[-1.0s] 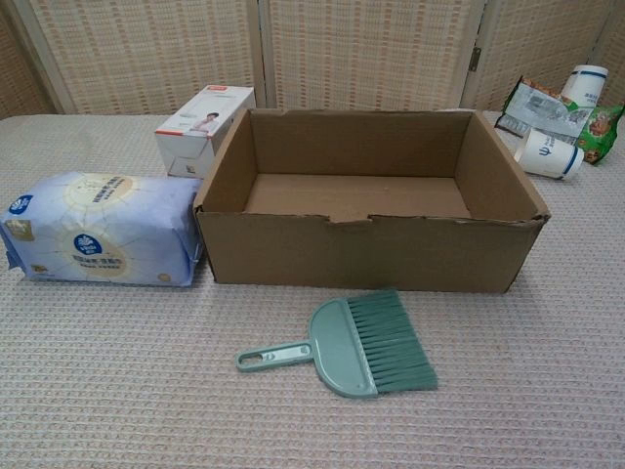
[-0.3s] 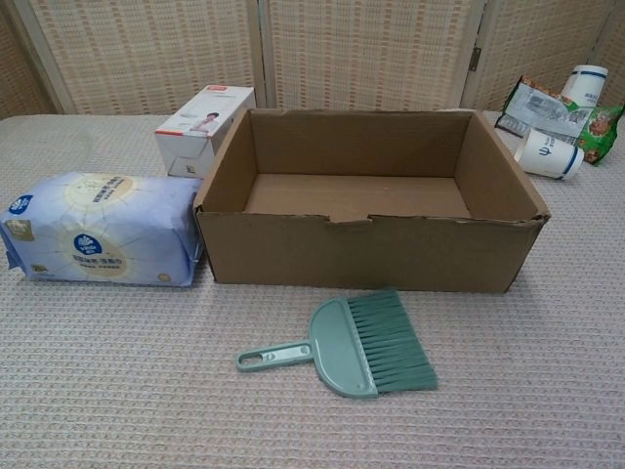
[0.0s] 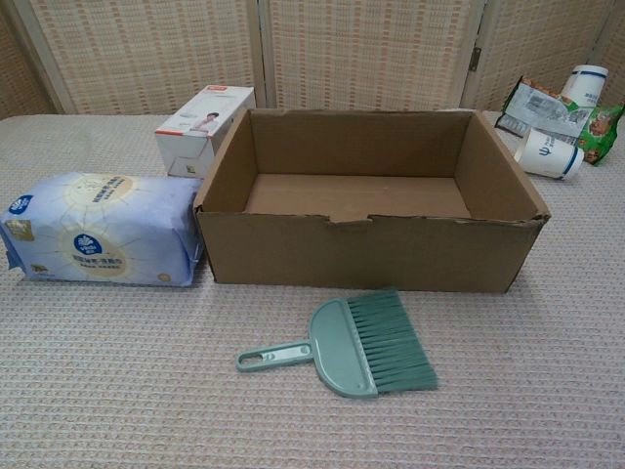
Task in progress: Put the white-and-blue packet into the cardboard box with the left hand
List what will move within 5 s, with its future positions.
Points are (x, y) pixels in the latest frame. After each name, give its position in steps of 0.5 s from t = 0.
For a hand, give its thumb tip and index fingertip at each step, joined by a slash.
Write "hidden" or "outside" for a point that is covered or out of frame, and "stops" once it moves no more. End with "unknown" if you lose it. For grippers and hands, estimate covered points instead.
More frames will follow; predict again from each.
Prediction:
white-and-blue tissue packet: (103, 230) (103, 230) (103, 230) (103, 230) (103, 230) (100, 230) (92, 232) (41, 161) (103, 42) (244, 64) (367, 86)
left robot hand: outside (0, 200)/(17, 87) (51, 224)/(106, 114) (85, 238)/(139, 147) (97, 245)/(147, 165) (97, 244)/(149, 170) (89, 244)/(129, 182) (22, 174)/(72, 108) (95, 60)/(142, 0) (235, 83)/(273, 0) (355, 115)/(391, 12)

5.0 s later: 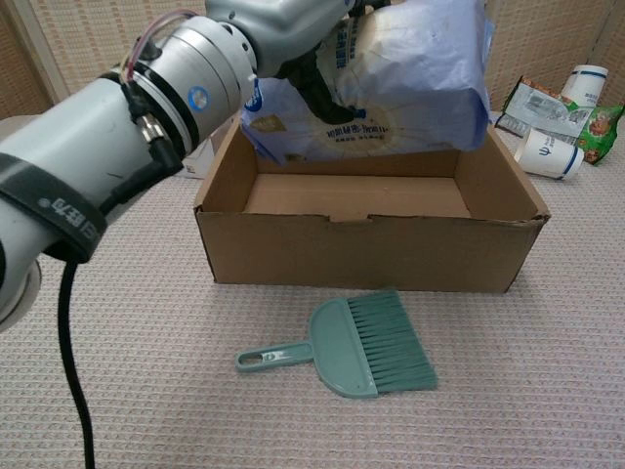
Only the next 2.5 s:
white-and-blue tissue packet: (367, 86) (374, 87) (325, 174) (315, 191) stops
left robot hand: (355, 115)/(391, 12) (361, 121)/(393, 20) (326, 101)/(355, 3) (298, 71)/(322, 0) outside outside

